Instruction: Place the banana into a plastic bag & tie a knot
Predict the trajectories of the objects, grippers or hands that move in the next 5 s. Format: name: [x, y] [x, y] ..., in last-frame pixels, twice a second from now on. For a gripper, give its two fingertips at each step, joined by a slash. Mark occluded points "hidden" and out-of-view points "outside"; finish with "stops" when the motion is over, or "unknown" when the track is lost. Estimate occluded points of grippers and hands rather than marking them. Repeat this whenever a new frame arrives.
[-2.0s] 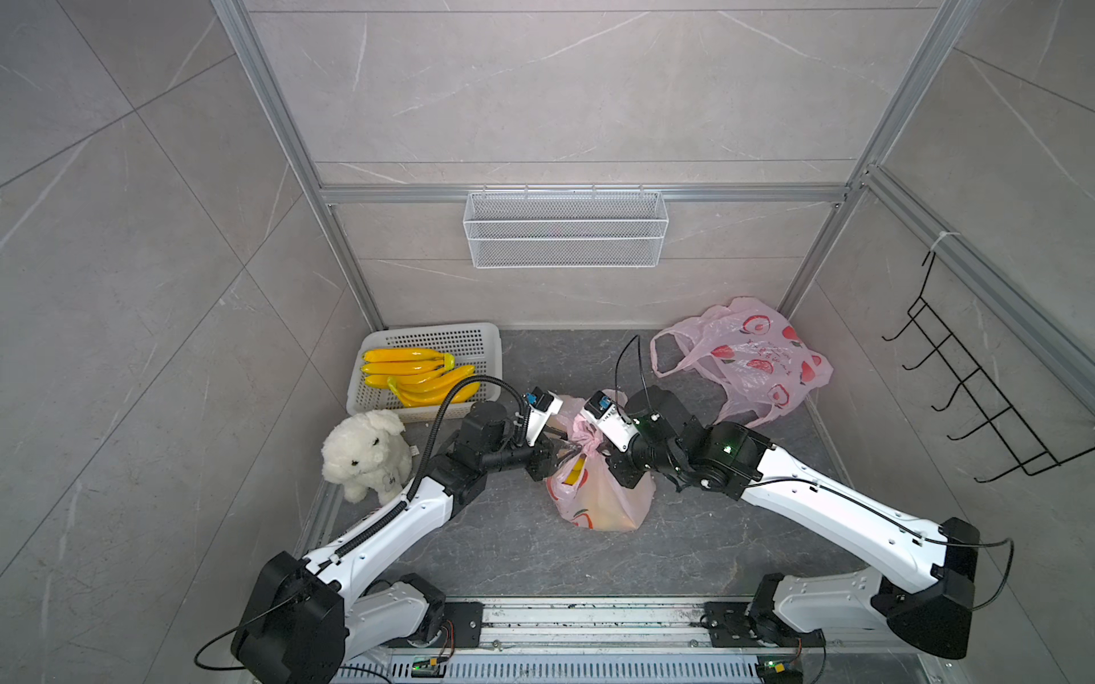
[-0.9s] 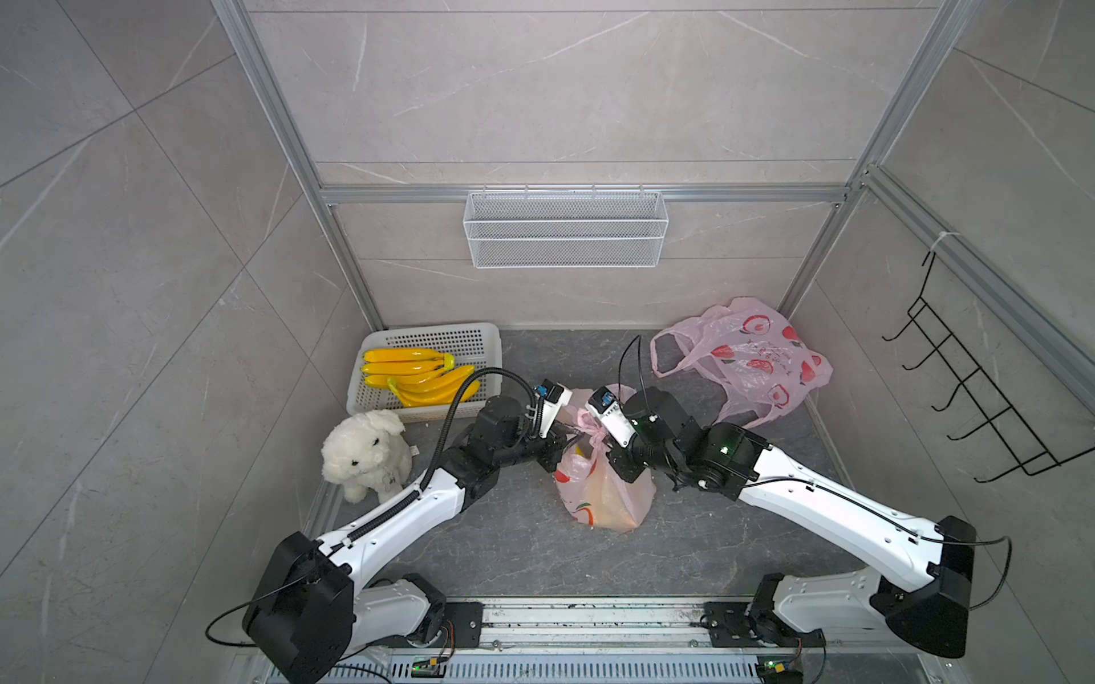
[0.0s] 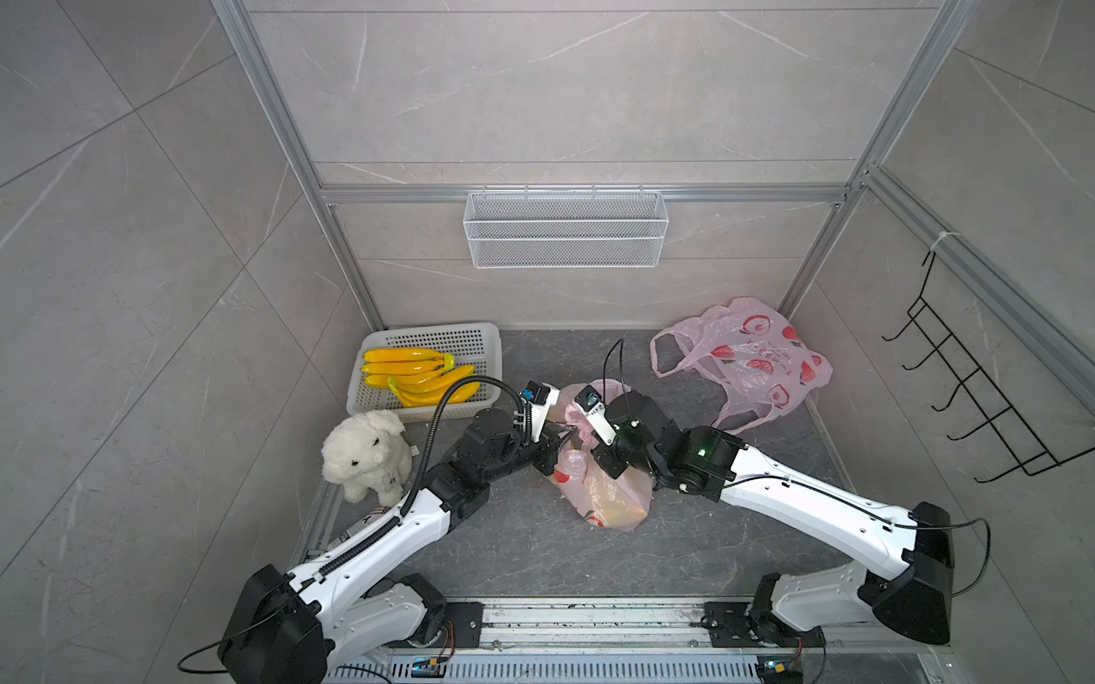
pink plastic bag with bananas: [602, 467] [600, 462] [594, 458] [583, 458] [582, 462] stops
robot's left gripper: [575, 428]/[575, 428] [589, 437]/[589, 437] [592, 442]/[603, 448] [548, 394]/[576, 407] [538, 372]/[565, 376] [561, 409]/[578, 413] [559, 449]/[572, 451] [551, 442]/[572, 450] [549, 428]/[575, 446] [563, 437]/[580, 450] [567, 446]/[567, 447]

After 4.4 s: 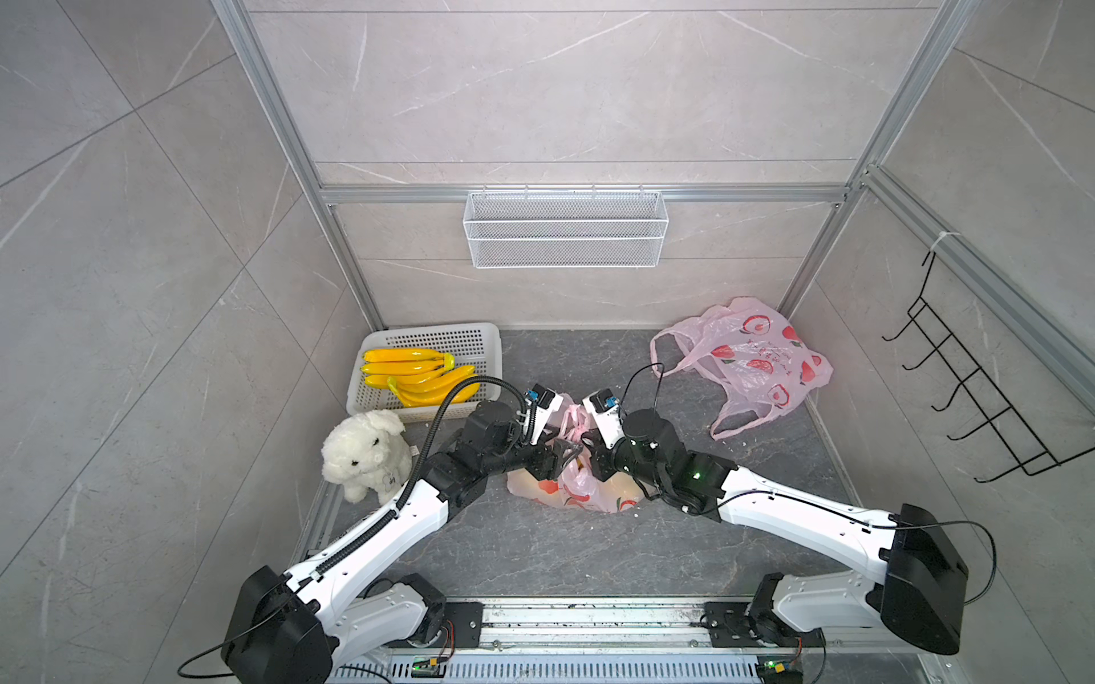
robot's left gripper: [560, 433]/[581, 448] [569, 448]/[569, 448] [562, 442]/[562, 442] [557, 437]/[557, 437] [558, 438]/[559, 438] [564, 444]/[564, 444] [564, 445]/[565, 445] [565, 443]/[565, 443] [566, 444]/[567, 444] stops

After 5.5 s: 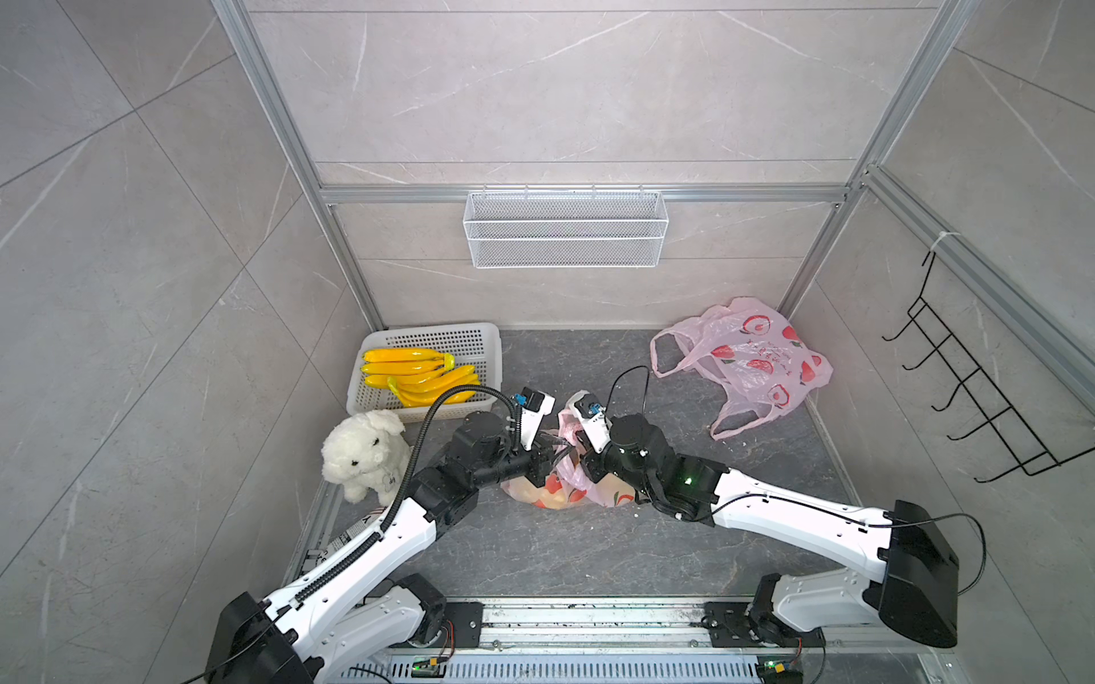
robot's left gripper: [574, 445]/[575, 445] [586, 437]/[597, 444] [545, 420]/[565, 430] [559, 422]/[568, 424] [577, 443]/[590, 447] [587, 444]/[597, 447] [584, 439]/[599, 446] [566, 426]/[583, 434] [576, 445]/[594, 453] [582, 451]/[583, 451] [590, 456]/[591, 456]
robot's right gripper: [575, 430]/[575, 430] [582, 415]/[582, 415] [571, 419]/[571, 419] [571, 419]/[571, 419] [572, 418]/[572, 418] [581, 413]/[581, 413] [593, 416]/[593, 416] [585, 429]/[585, 429] stops

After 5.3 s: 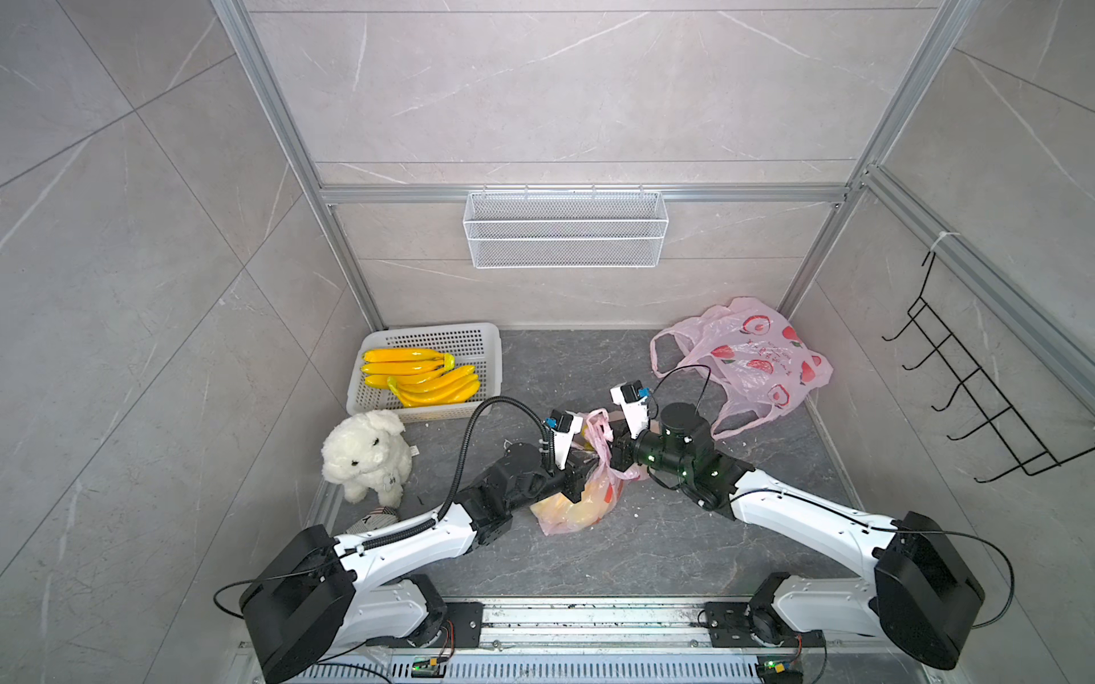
robot's left gripper: [604, 458]/[605, 458] [599, 452]/[599, 452] [609, 450]/[610, 450] [593, 457]/[606, 466] [553, 423]/[564, 428] [572, 432]/[578, 435] [565, 424]/[573, 428] [569, 428]/[576, 433] [574, 422]/[583, 431] stops

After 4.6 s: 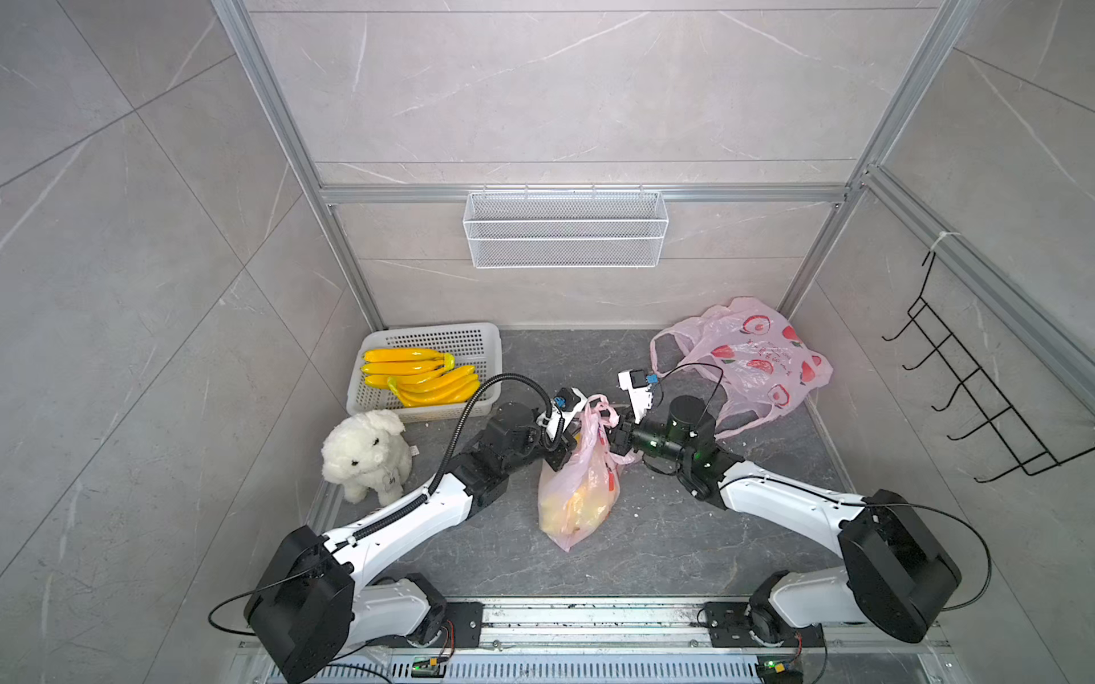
pink plastic bag with bananas: [578, 482] [577, 483] [576, 484] [575, 485] [576, 485] [580, 484] [580, 478] [577, 469] [586, 398] [587, 345] [600, 366]
robot's left gripper: [585, 423]/[585, 424] [581, 422]/[582, 423] [576, 427]/[577, 428] [577, 430]/[577, 430] [578, 432]/[578, 432] [569, 438]/[569, 438] [537, 431]/[538, 431] [504, 462]/[504, 462] [512, 414]/[512, 414] [528, 336]/[529, 336] [514, 365]/[535, 362]
robot's right gripper: [584, 416]/[584, 416] [588, 419]/[593, 416] [613, 426]/[628, 416] [606, 454]/[623, 430] [597, 439]/[603, 433] [628, 425]/[628, 424] [637, 424]/[637, 424] [654, 443]/[654, 443] [664, 392]/[664, 392] [659, 326]/[664, 327] [671, 366]/[702, 373]

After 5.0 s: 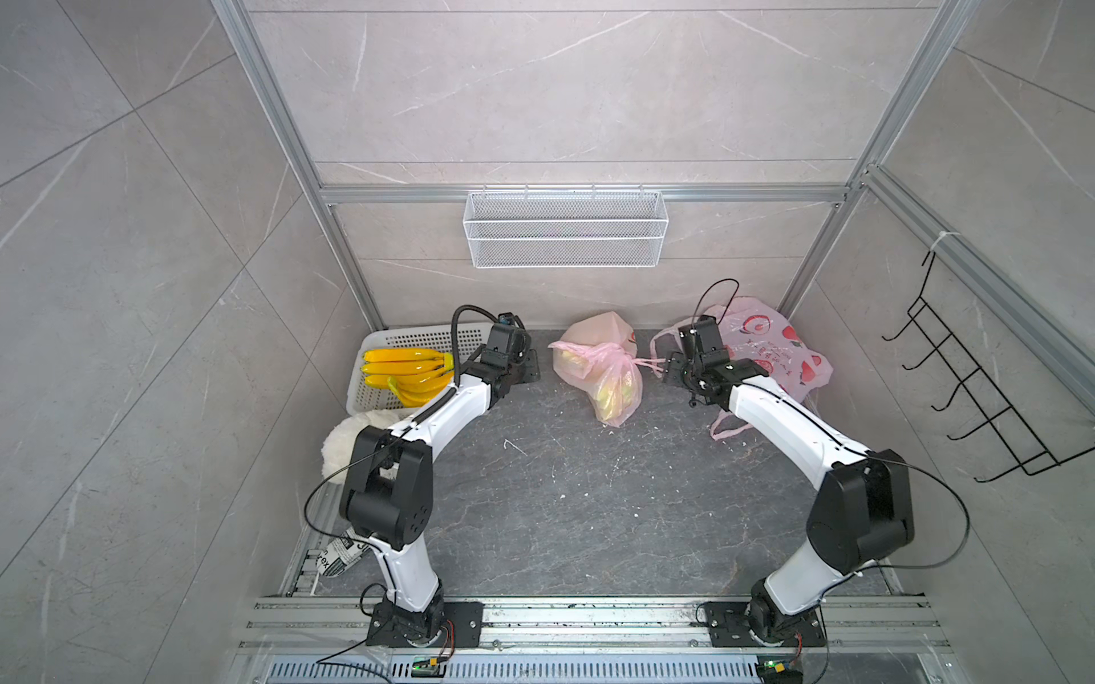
pink fruit-print plastic bag: [749, 359] [749, 359] [749, 359] [749, 359] [749, 359] [749, 359] [757, 365] [767, 372] [774, 402] [777, 465] [776, 461]
robot's left gripper: [514, 365]/[535, 362] [504, 384]/[533, 379] [500, 402]/[529, 397] [495, 416]/[525, 410] [495, 418]/[525, 412] [498, 418]/[528, 411] [497, 418]/[527, 412] [526, 414]/[558, 415] [588, 361]/[625, 379] [642, 364]/[669, 394] [666, 379]/[679, 412]
robot's right gripper: [671, 366]/[702, 373] [672, 387]/[708, 396] [703, 380]/[741, 396] [723, 419]/[755, 437] [739, 430]/[740, 430] [735, 423]/[749, 431] [730, 433]/[736, 437] [736, 400]/[736, 400] [747, 358]/[747, 358] [752, 402]/[752, 402] [743, 422]/[743, 422]

